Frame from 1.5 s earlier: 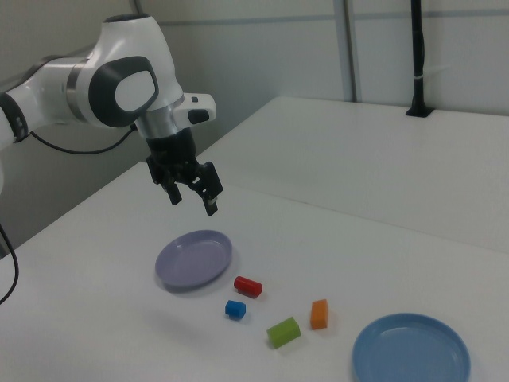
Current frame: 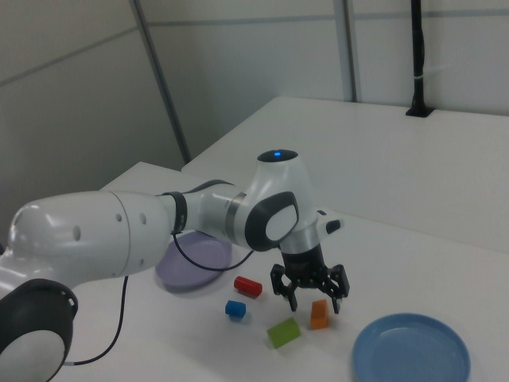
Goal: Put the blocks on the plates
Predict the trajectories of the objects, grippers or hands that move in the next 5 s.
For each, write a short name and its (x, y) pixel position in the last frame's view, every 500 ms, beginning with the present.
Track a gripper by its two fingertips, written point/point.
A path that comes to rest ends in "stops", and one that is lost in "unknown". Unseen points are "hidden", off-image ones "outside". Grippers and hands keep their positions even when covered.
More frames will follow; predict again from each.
orange block: (319, 314) (331, 311) (344, 307) (361, 321) (381, 348) (387, 355) stops
green block: (283, 332) (283, 332) (283, 332) (283, 332) (283, 332) (283, 332) (283, 332) (283, 332) (290, 326) (308, 320) (367, 336)
gripper: (336, 309)/(296, 308) (334, 320)/(314, 319) (344, 309)/(329, 308) (392, 341)/(375, 338) (400, 360)/(382, 356) (399, 358)/(372, 351) (349, 339)/(310, 315) (288, 331)/(264, 307) (290, 342)/(280, 332) (314, 314)/(302, 307) (385, 321)/(369, 317)

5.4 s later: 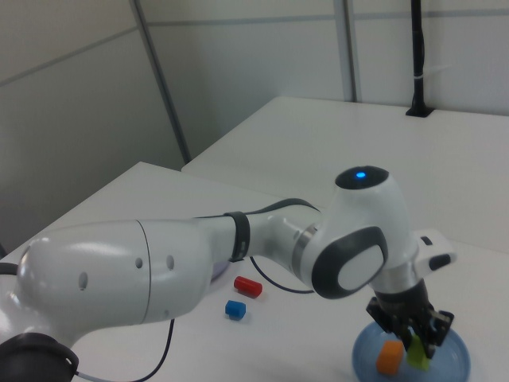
green block: (418, 350) (416, 360) (414, 368) stops
red cylinder block: (248, 286) (248, 286) (248, 286) (248, 286) (248, 286) (248, 283) (246, 269) (241, 256) (227, 254) (213, 251) (209, 250)
gripper: (431, 354)/(413, 349) (426, 374)/(408, 368) (435, 353)/(391, 338) (343, 287)/(304, 275) (282, 285)/(250, 272) (262, 292)/(232, 280) (260, 291)/(240, 282) (243, 256)/(222, 248) (215, 243)/(196, 238) (219, 250)/(200, 245) (220, 248)/(193, 241)

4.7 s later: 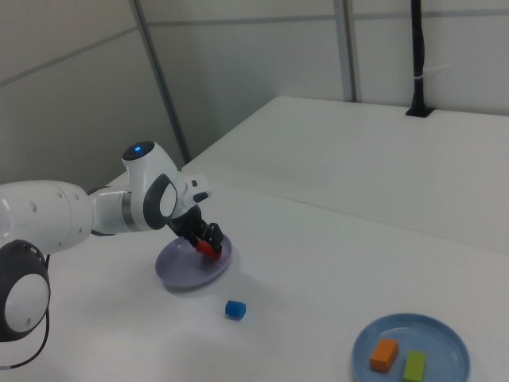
small blue block: (235, 310) (235, 310) (235, 310) (235, 310) (235, 310) (216, 283) (196, 256) (195, 258) (199, 267) stops
gripper: (218, 250)/(197, 245) (220, 248)/(193, 241) (238, 269)/(208, 264) (256, 299)/(221, 298) (247, 315)/(223, 314) (239, 299)/(224, 298) (209, 259)/(195, 258) (198, 273)/(186, 272) (203, 270)/(183, 269) (208, 255)/(179, 253) (223, 241)/(195, 237)

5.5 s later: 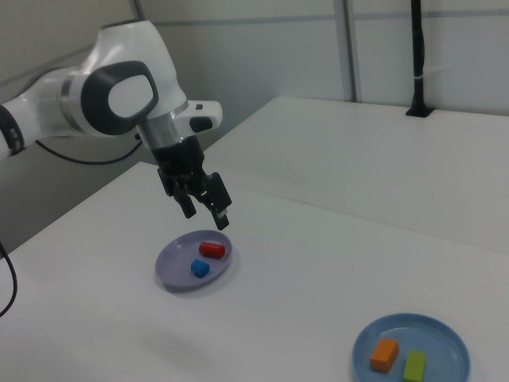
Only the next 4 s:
gripper: (224, 226)/(194, 215) (222, 233)/(192, 218) (224, 235)/(192, 217) (230, 237)/(198, 221) (234, 231)/(202, 216) (234, 231)/(202, 216) (225, 233)/(192, 220) (220, 229)/(187, 218) (218, 229)/(185, 217)

